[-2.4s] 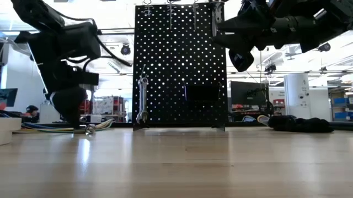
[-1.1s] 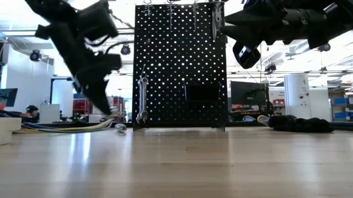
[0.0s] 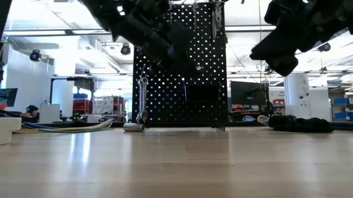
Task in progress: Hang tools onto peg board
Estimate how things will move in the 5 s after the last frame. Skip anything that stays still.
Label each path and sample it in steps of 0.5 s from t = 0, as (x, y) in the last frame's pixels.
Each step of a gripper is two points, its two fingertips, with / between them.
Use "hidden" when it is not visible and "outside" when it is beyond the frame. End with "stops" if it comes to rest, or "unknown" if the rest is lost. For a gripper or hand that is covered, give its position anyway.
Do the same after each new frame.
large chrome socket: (133, 127) (133, 127) (133, 127) (133, 127) (135, 127) (136, 127) (138, 128) (156, 103) (177, 73) hidden hidden
robot's left gripper: (194, 74)/(196, 73) (184, 76)/(193, 73) (157, 69)/(162, 67) (131, 103)/(130, 109) (137, 123)/(134, 131) (142, 125)/(139, 132) (137, 133)/(136, 135) (137, 133)/(138, 133) (178, 78)/(178, 77) (192, 56)/(196, 53) (188, 56)/(196, 49)
robot's right gripper: (252, 54)/(251, 57) (252, 56)/(251, 60) (254, 54)/(252, 58) (253, 51)/(251, 56) (253, 51)/(251, 56) (253, 52)/(252, 56) (254, 53)/(252, 57) (254, 52)/(253, 55) (254, 52)/(253, 54) (265, 40)/(264, 44) (264, 40)/(263, 44)

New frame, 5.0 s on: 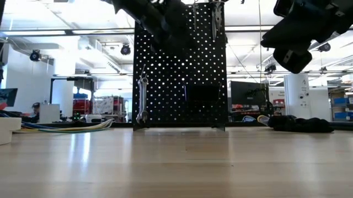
robot's left gripper: (188, 56)/(196, 49) (164, 21)/(164, 6) (125, 11)/outside (110, 13)/outside (102, 28)/(96, 15) (97, 30)/(91, 18) (92, 36)/(85, 24) (88, 43)/(80, 31) (86, 46)/(83, 42) (83, 49)/(83, 49) (90, 57)/(90, 57)
robot's right gripper: (264, 40)/(263, 44) (252, 11)/(251, 14) outside outside (281, 1)/(280, 1) (280, 2)/(280, 2) (273, 11)/(273, 11) (279, 19)/(279, 19) (277, 33)/(277, 33) (279, 53)/(279, 53) (275, 61)/(275, 61)

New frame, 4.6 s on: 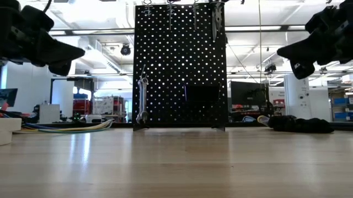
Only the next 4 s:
robot's left gripper: (83, 53)/(83, 53) (89, 48)/(89, 48) (82, 42)/(82, 42) (82, 40)/(82, 39) (83, 44)/(83, 44) (84, 48)/(84, 48) stops

